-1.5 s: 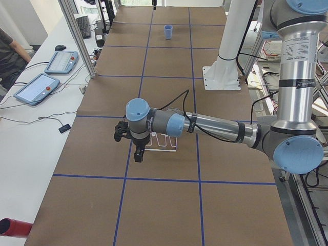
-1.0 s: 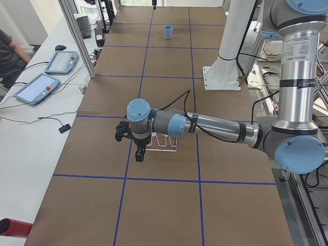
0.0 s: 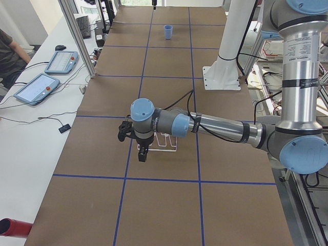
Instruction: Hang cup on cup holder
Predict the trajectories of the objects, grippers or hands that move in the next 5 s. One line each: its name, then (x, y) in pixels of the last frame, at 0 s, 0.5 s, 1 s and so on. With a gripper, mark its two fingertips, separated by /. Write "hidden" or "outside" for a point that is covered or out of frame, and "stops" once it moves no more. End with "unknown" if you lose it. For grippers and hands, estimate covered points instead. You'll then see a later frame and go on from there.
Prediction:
light blue cup: (168, 32) (168, 32) (168, 32) (168, 32) (168, 32) (168, 32) (168, 32) (168, 32) (168, 32) (166, 32) (161, 32)
robot's left gripper: (144, 159)/(148, 142) (144, 157)/(148, 141) (144, 156)/(149, 140) (146, 156)/(150, 140) (146, 156)/(151, 139) (146, 154)/(151, 138) (146, 154)/(151, 137) (146, 153)/(151, 137) (146, 153)/(151, 137) (146, 153)/(151, 137) (143, 135)/(147, 118)
robot's right gripper: (154, 9)/(152, 5) (154, 9)/(152, 5) (154, 11)/(152, 7) (156, 11)/(153, 8) (159, 13)/(157, 10) (165, 20)/(163, 16) (168, 24)/(165, 21) (168, 27)/(166, 23) (168, 29)/(167, 27) (167, 27)/(167, 27) (161, 25)/(161, 25)

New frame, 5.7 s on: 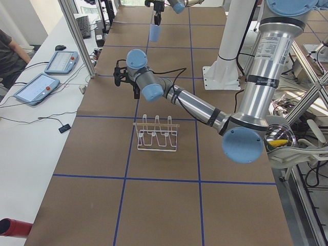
light blue cup: (154, 33) (157, 32) (160, 31) (163, 29) (163, 26) (163, 23) (166, 22) (168, 22) (170, 23) stops
robot's left gripper: (137, 95)/(136, 80) (143, 75)/(141, 60) (151, 63)/(148, 49) (156, 56)/(154, 42) (160, 48)/(156, 34) (162, 41)/(157, 28) (166, 39)/(161, 26) (170, 37)/(165, 25) (174, 36)/(169, 24) stops
robot's right gripper: (156, 30)/(156, 30) (159, 33)/(159, 33) (163, 32)/(163, 33) (165, 30)/(165, 31) (165, 28)/(166, 28) (166, 26)/(167, 26) (168, 25)/(168, 25) (173, 26)/(173, 27) (174, 27)/(174, 27) (176, 27)/(176, 27) (176, 27)/(177, 28)

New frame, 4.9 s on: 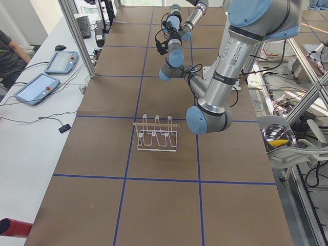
light blue cup: (173, 23) (171, 24) (169, 26) (164, 33) (152, 56) (140, 79) (136, 94) (139, 100) (143, 106) (145, 111) (146, 113)
robot's left gripper: (174, 34)/(170, 23) (174, 33)/(171, 23) (175, 32)/(172, 23) (164, 41)/(161, 31) (146, 67)/(145, 55) (138, 87)/(137, 75) (138, 97)/(139, 86) (144, 102)/(146, 92) (144, 108)/(146, 99) (143, 110)/(145, 101) (144, 113)/(146, 105)
robot's right gripper: (176, 27)/(177, 28) (176, 27)/(177, 29) (170, 20)/(176, 30) (164, 21)/(166, 31) (153, 17)/(153, 23) (150, 14)/(148, 15) (148, 13)/(145, 11) (148, 11)/(145, 7) (151, 8)/(147, 4) stops

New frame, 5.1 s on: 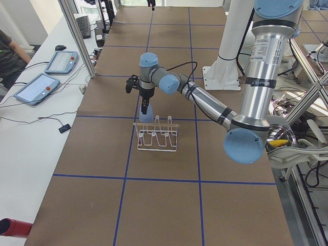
light blue cup: (146, 114) (146, 117) (146, 120) hidden hidden hidden hidden hidden hidden hidden hidden
robot's left gripper: (144, 113)/(147, 105) (144, 116)/(147, 108) (144, 116)/(147, 105) (141, 127)/(147, 115) (142, 156)/(149, 140) (146, 167)/(151, 150) (147, 162)/(149, 145) (146, 160)/(149, 143) (147, 157)/(150, 140) stops
robot's right gripper: (153, 10)/(149, 6) (153, 11)/(149, 7) (152, 11)/(148, 8) (152, 9)/(148, 5) (154, 4)/(151, 1) (156, 3)/outside (156, 4)/(153, 0) stops

